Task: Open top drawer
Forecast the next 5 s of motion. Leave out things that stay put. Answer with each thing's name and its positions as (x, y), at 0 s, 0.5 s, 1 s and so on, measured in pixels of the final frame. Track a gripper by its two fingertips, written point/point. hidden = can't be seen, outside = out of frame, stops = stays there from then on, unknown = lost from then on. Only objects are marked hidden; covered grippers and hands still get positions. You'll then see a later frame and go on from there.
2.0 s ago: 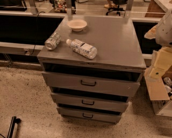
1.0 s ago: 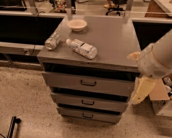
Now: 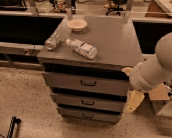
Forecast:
grey top drawer: (90, 80) (90, 80) (90, 80) (90, 80) (90, 80) (90, 82) (90, 83) stops
robot gripper with yellow fingers: (122, 70)/(126, 112) (118, 76)/(121, 114) (116, 75)/(118, 110) (115, 75)/(117, 106) (116, 77)/(117, 102) (115, 81)/(116, 100) (114, 85)/(115, 98) (114, 84)/(116, 100) (114, 79)/(118, 107) (114, 77)/(118, 108) (113, 81)/(116, 107)

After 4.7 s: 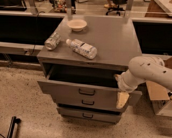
grey top drawer: (90, 85) (90, 85) (90, 86) (89, 87) (89, 88) (89, 88) (89, 88) (89, 88) (89, 88) (89, 90) (89, 91)
robot gripper with yellow fingers: (114, 76)/(118, 108) (112, 84)/(115, 107) (111, 85)/(117, 109) (110, 83)/(121, 112) (112, 78)/(121, 111) (113, 78)/(116, 96) (113, 80)/(114, 88) (112, 84)/(113, 87) (109, 91)/(110, 93) (108, 93)/(110, 95) (108, 95)/(109, 98)

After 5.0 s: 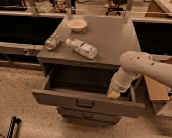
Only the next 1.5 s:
grey top drawer: (89, 91) (88, 92) (88, 95) (87, 98)
robot gripper with yellow fingers: (108, 95)/(109, 98) (108, 98)/(109, 100) (107, 104)/(109, 107) (107, 110)/(109, 112)

